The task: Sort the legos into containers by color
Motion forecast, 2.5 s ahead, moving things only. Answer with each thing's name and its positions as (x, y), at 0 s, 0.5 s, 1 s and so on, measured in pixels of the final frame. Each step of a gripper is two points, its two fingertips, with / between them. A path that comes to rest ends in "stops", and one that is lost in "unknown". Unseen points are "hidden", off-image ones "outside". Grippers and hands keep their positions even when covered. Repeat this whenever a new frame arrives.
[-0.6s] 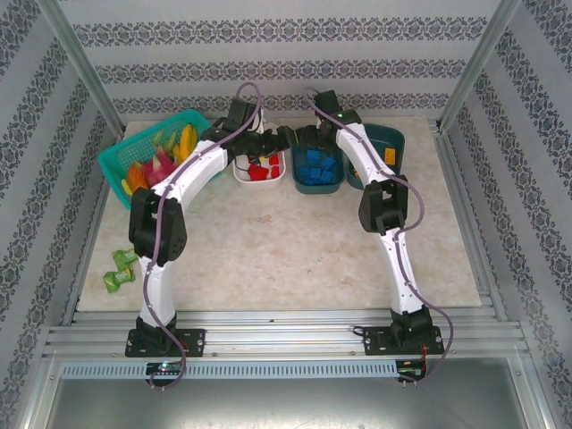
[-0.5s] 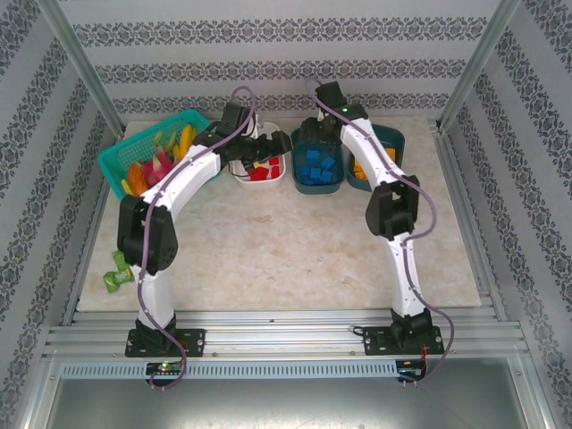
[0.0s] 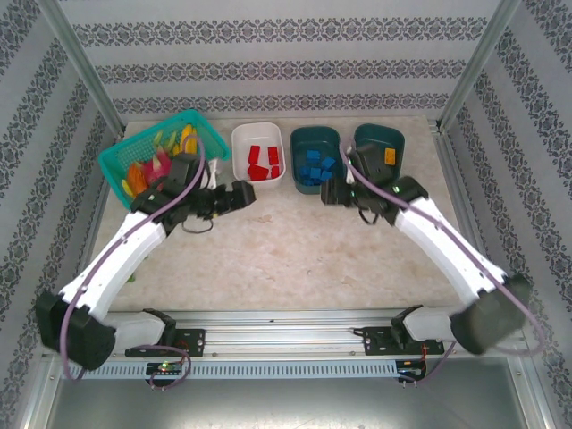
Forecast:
left gripper: (249, 189)/(244, 201) (234, 208)/(228, 220) (199, 222)/(157, 226) (195, 209)/(148, 213) (197, 203)/(155, 206) (198, 203)/(157, 206)
right gripper: (328, 197)/(323, 188) (341, 222)/(335, 214) (373, 216)/(413, 219) (379, 204)/(428, 209) (375, 198)/(420, 203) (372, 195)/(415, 199)

